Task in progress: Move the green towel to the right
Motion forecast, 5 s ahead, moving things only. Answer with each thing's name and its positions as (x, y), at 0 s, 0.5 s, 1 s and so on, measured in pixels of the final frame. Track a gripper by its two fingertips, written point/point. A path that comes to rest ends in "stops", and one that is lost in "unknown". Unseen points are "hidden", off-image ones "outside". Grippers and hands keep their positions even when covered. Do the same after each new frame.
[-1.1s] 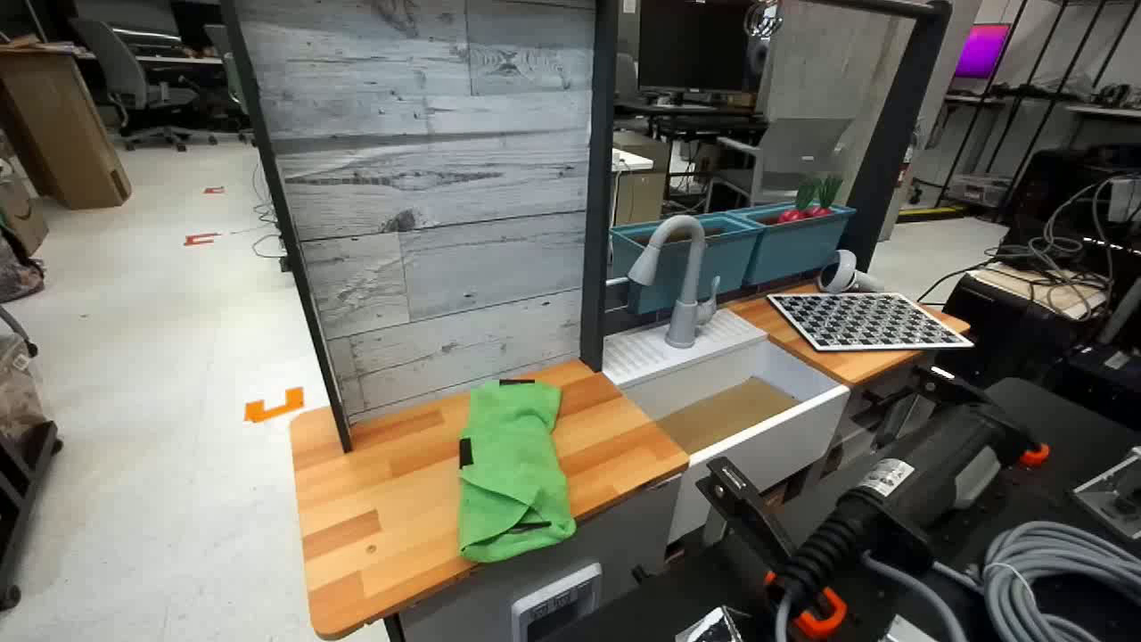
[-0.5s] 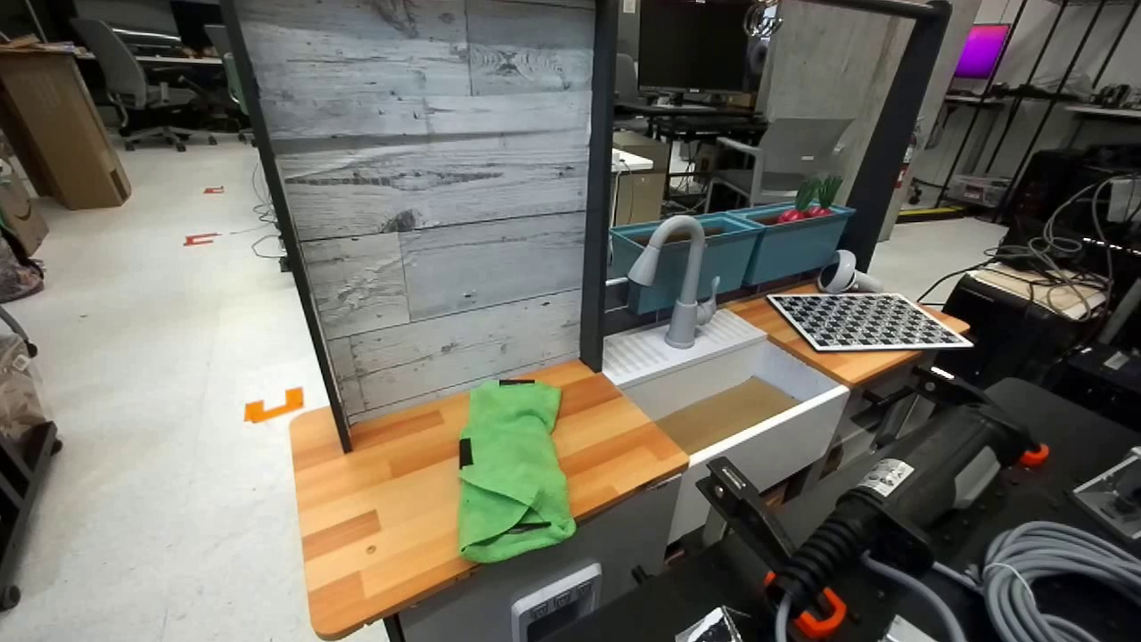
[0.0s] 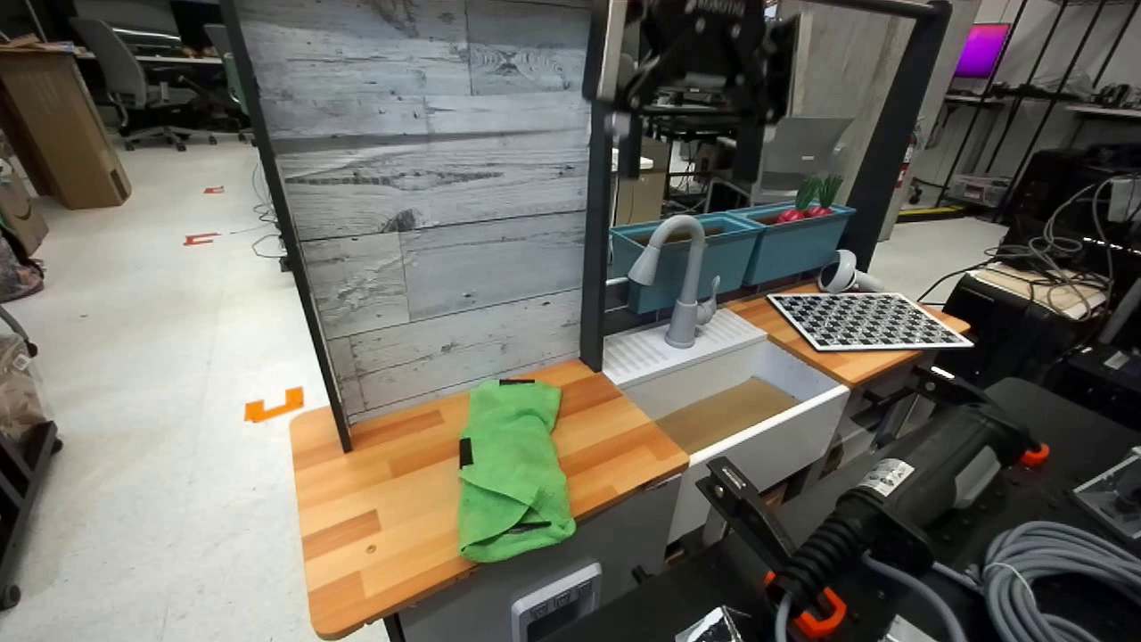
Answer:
green towel: (513, 471) (513, 471) (513, 471) (513, 471) (513, 471) (513, 472) (515, 474) (521, 472) (548, 464) (570, 462) (590, 462)
gripper: (741, 181)/(636, 179) (638, 345)/(552, 355) (565, 384)/(490, 395) (562, 387)/(488, 398) (551, 416)/(475, 431) (545, 446)/(471, 466) (548, 460)/(475, 480) (557, 462)/(485, 482) (584, 459)/(514, 473) (623, 459)/(554, 467) (633, 456)/(563, 463)

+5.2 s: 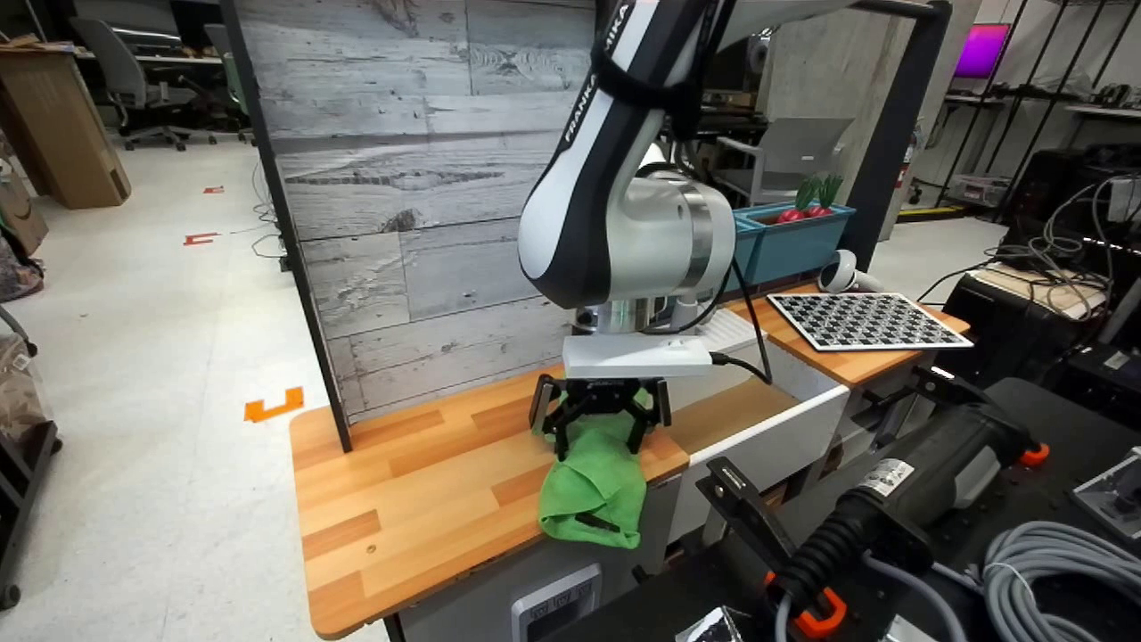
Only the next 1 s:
gripper: (633, 455)/(563, 461) (632, 436)/(559, 443) (633, 409)/(554, 417)

